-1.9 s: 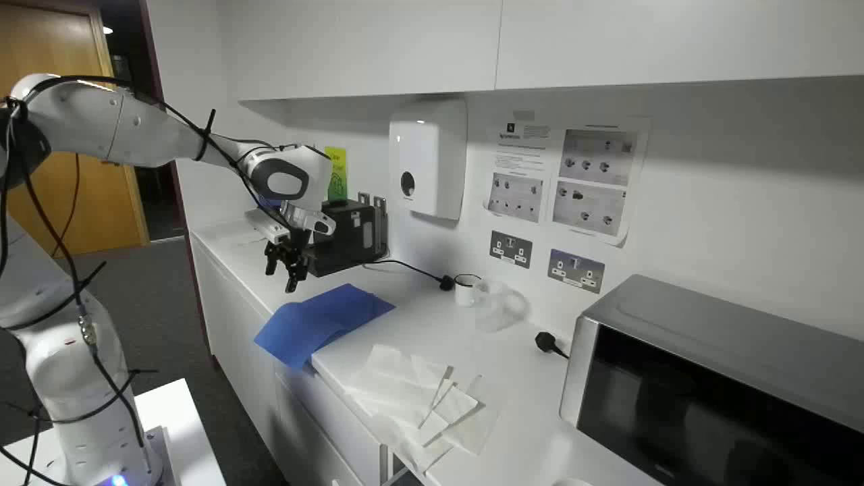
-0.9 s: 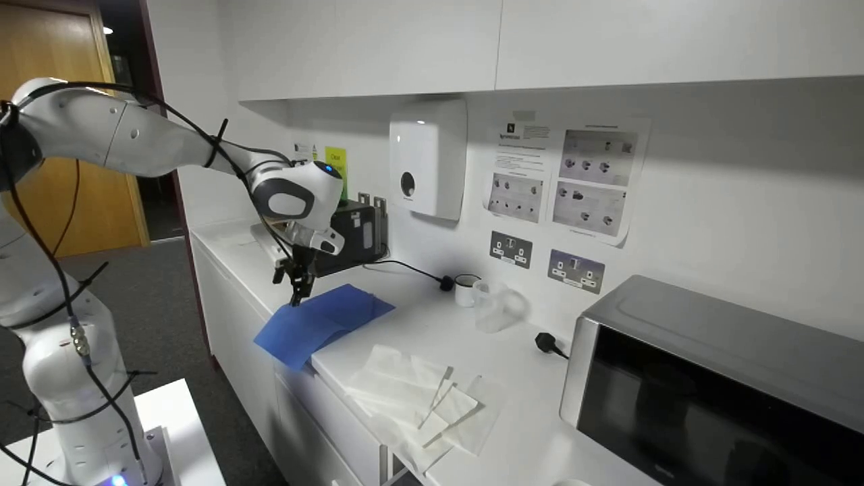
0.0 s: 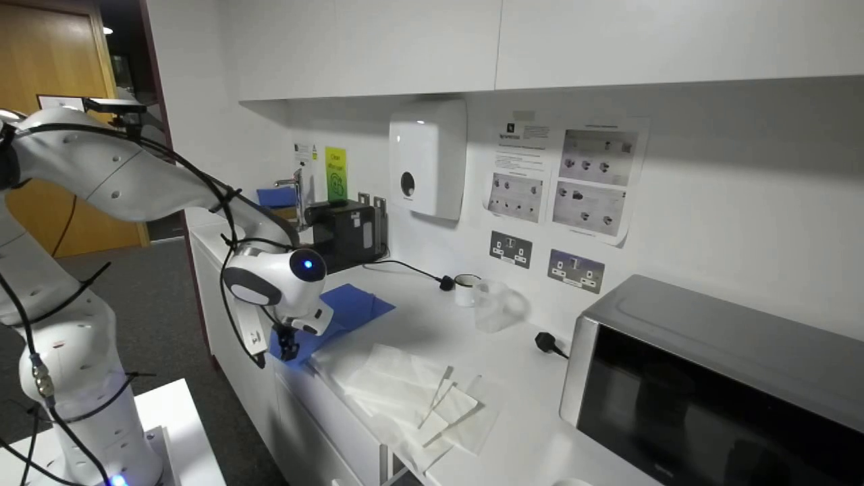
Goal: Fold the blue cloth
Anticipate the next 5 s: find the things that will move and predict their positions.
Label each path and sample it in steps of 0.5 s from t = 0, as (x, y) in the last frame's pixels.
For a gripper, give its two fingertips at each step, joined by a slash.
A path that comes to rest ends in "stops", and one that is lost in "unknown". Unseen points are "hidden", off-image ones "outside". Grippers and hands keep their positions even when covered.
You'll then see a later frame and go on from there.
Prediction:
gripper: (283, 357)/(273, 327) (287, 367)/(275, 337) (295, 371)/(281, 342) (300, 375)/(284, 346) (306, 375)/(288, 348) (308, 372)/(289, 346) (308, 373)/(288, 348) (304, 372)/(291, 356) (297, 363)/(296, 362) (294, 358)/(294, 358) (283, 343)/(283, 342)

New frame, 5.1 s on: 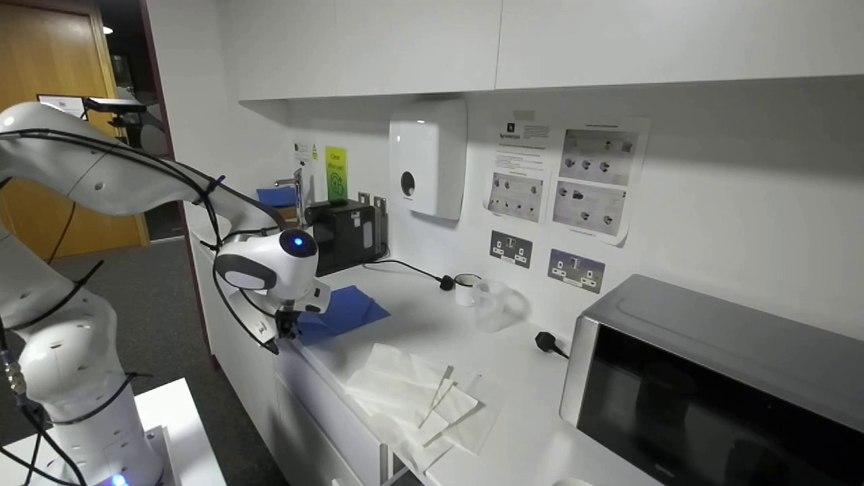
blue cloth: (320, 317) (312, 316) (304, 315) (296, 311) (289, 308) (281, 304) (271, 298) (266, 294) (270, 291) (276, 289) (284, 288)
gripper: (280, 337)/(280, 337) (265, 316)/(264, 315) (256, 296)/(256, 296) (255, 288)/(255, 288) (255, 279)/(255, 279) (256, 272)/(256, 272) (252, 260)/(252, 260) (259, 254)/(259, 254) (266, 249)/(266, 249) (279, 246)/(279, 246) (290, 246)/(290, 245)

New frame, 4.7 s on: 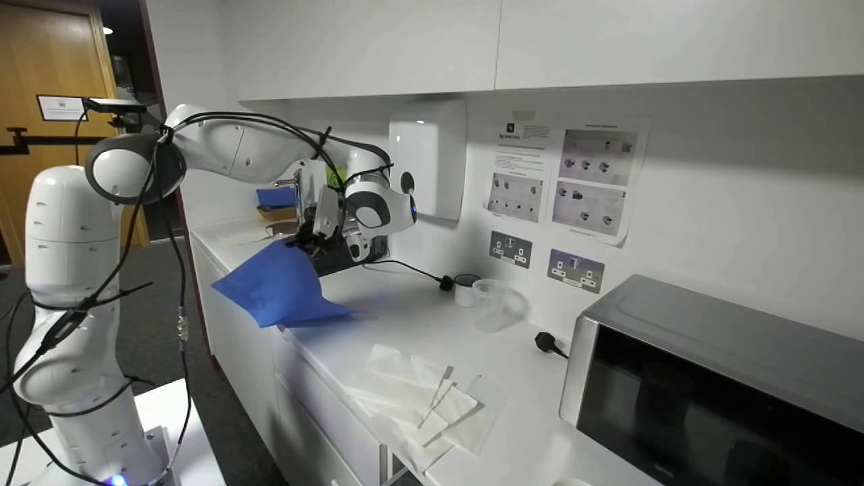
blue cloth: (279, 289) (289, 288) (297, 287) (302, 287) (308, 286) (314, 286) (317, 286) stops
gripper: (285, 246)/(285, 246) (294, 246)/(294, 245) (306, 246)/(306, 246) (313, 246)/(313, 246) (319, 245)/(319, 245) (326, 247)/(326, 247) stops

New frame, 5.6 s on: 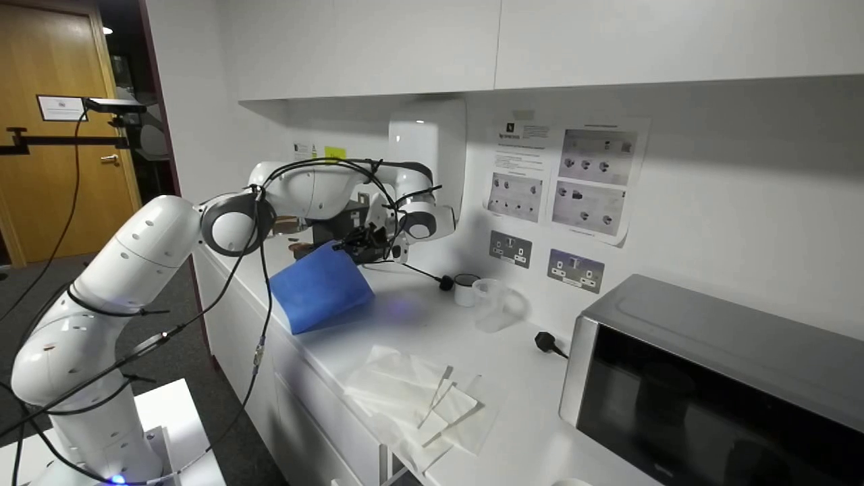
blue cloth: (321, 289) (322, 289) (323, 290) (327, 291) (336, 303) (340, 309) stops
gripper: (331, 250)/(331, 249) (334, 251)/(334, 251) (338, 253)/(338, 253) (340, 250)/(341, 250) (341, 251)/(342, 249) (342, 256)/(348, 248) (345, 255)/(353, 243) (351, 256)/(353, 244) (356, 264)/(350, 253) (371, 268)/(358, 257) (391, 267)/(375, 257)

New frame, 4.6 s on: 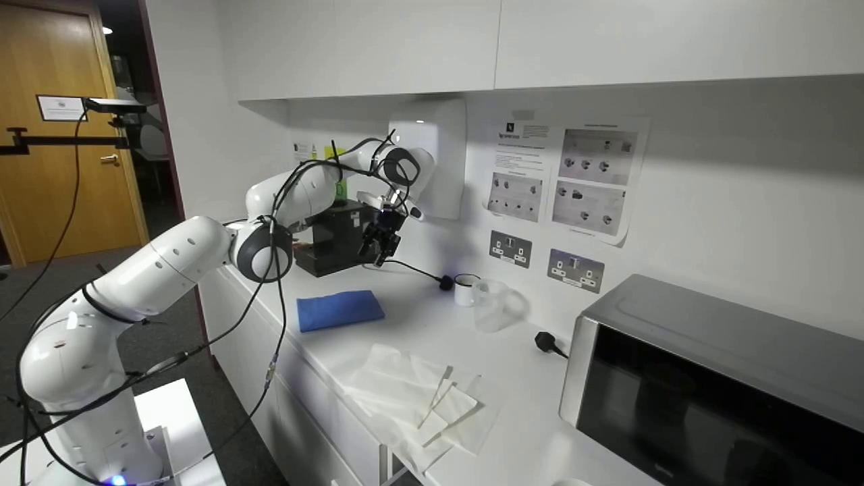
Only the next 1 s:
gripper: (374, 268)/(361, 258) (395, 267)/(378, 256) (400, 266)/(383, 256)

